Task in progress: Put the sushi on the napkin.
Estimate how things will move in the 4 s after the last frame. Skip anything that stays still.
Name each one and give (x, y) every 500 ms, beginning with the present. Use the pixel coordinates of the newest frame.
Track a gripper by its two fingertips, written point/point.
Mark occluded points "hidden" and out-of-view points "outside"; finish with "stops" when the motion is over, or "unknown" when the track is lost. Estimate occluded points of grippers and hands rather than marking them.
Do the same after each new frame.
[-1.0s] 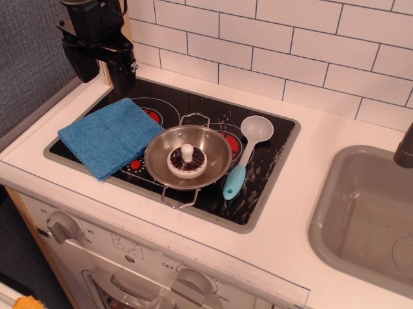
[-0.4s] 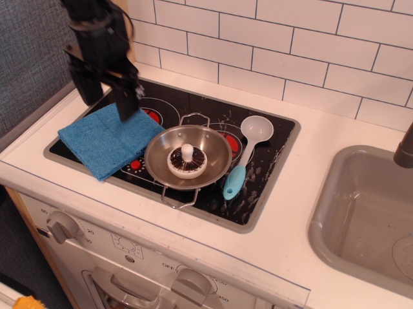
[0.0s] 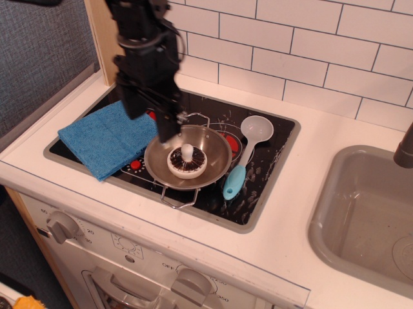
white and brown toy mushroom: (187, 162) (187, 162) (190, 161) (181, 152) (119, 112) (86, 123) (98, 126) (108, 128) (108, 128)
black robot gripper: (135, 116)/(168, 139) (166, 140)/(195, 165) (179, 152)/(199, 168) (174, 148)/(184, 155) (113, 108)/(122, 114) (76, 119)/(92, 124) (85, 118)/(107, 125) (91, 113)/(120, 123) (87, 96)/(125, 112)

